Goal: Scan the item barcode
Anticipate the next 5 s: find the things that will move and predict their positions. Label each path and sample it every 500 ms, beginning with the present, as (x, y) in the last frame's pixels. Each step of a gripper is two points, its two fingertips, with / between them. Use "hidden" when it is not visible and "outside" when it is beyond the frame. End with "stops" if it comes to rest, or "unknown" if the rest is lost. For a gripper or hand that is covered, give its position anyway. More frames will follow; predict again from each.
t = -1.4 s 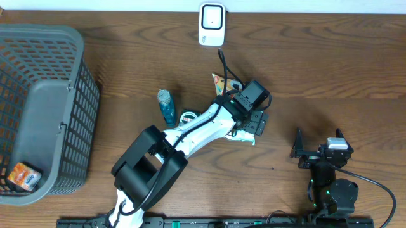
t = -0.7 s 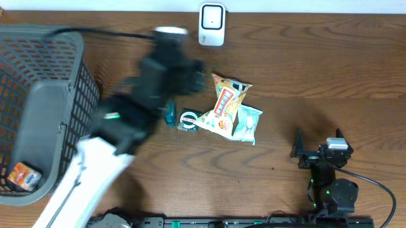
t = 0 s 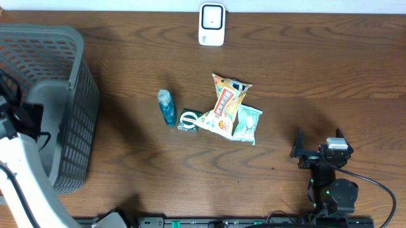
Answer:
small orange tissue pack: hidden hidden hidden hidden hidden hidden (32, 118) (66, 73) (175, 82) (250, 100) (275, 87)
robot's left gripper: (21, 157)/(27, 121) (36, 185)/(30, 157) (42, 192)/(24, 169) (36, 195)/(22, 178) (25, 195)/(23, 193) (26, 168)/(26, 167) (28, 128)/(28, 127) (41, 81)/(41, 80) (173, 82)/(174, 82) (244, 92)/(245, 92) (258, 108)/(260, 108)

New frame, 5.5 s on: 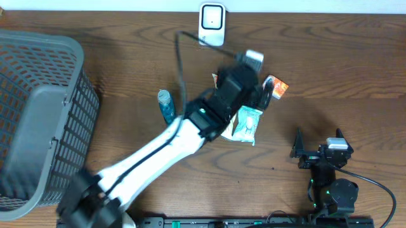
robot's left gripper: (237, 71)/(269, 82) outside/(211, 4) (79, 6)/(145, 11) outside/(47, 59) outside outside outside outside outside/(38, 171) (69, 122)/(115, 124) (102, 124)/(137, 124)

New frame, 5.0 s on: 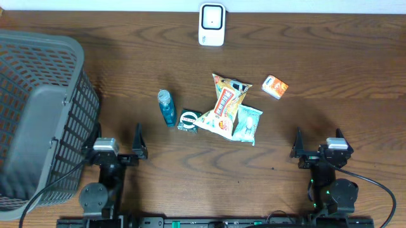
light teal wipes packet: (247, 125) (247, 125) (247, 125) (247, 125) (247, 125) (247, 125) (247, 125) (247, 125) (250, 127) (260, 138) (265, 144)
robot's left gripper: (102, 124)/(137, 124) (108, 134)/(141, 133) stops
robot's right gripper: (299, 128)/(335, 129) (299, 128)/(335, 129) (297, 128)/(331, 129) (279, 135)/(297, 127) (270, 133)/(291, 125) (240, 119)/(272, 120) (231, 121)/(254, 121) (239, 119)/(259, 119) (246, 119)/(255, 118) (251, 142)/(276, 127) (257, 121)/(257, 121)

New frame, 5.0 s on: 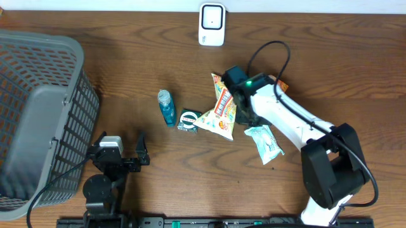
light teal wipes packet: (265, 144) (265, 144) (266, 143) (266, 143) (266, 143) (266, 144) (270, 151) (255, 161) (255, 157) (249, 111) (238, 50)
robot's right gripper: (257, 121)/(257, 121) (271, 126)/(271, 126) (242, 132)/(245, 131) (247, 119)/(280, 125) (260, 137)/(279, 154) (262, 138)/(268, 144) (270, 152)/(270, 152) (249, 164)/(250, 165) (247, 160)/(247, 161) (249, 112)/(249, 113) (234, 45)/(234, 46)

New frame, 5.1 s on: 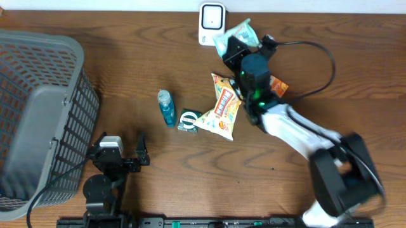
light teal wipes packet: (235, 38) (218, 20) (231, 12) (301, 32) (370, 53) (395, 101) hidden (399, 134) stops
robot's right gripper: (231, 37)/(231, 38) (213, 13)/(213, 14) (219, 6)/(219, 6) (249, 14)/(250, 15) (353, 52)/(353, 53) outside (404, 75)/outside (307, 52)/(330, 69) (263, 84)/(280, 89) (261, 84)/(279, 79) (265, 90)/(280, 85)

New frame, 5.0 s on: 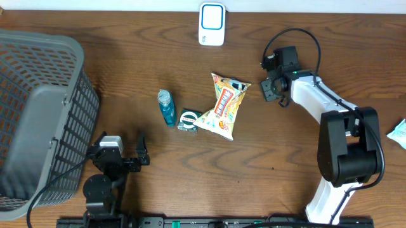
small orange tissue pack: hidden hidden hidden (270, 98) (271, 103) (253, 116) (234, 123) (222, 121) (212, 116) (205, 97) (199, 86)
robot's right gripper: (265, 90)/(280, 85) (271, 92)/(271, 92) (256, 98)/(266, 97) (257, 94)/(269, 91) (265, 97)/(265, 97) (256, 118)/(256, 118) (225, 125)/(225, 125) (219, 123)/(219, 123) (217, 119)/(217, 119) (207, 99)/(207, 99) (202, 86)/(202, 86)

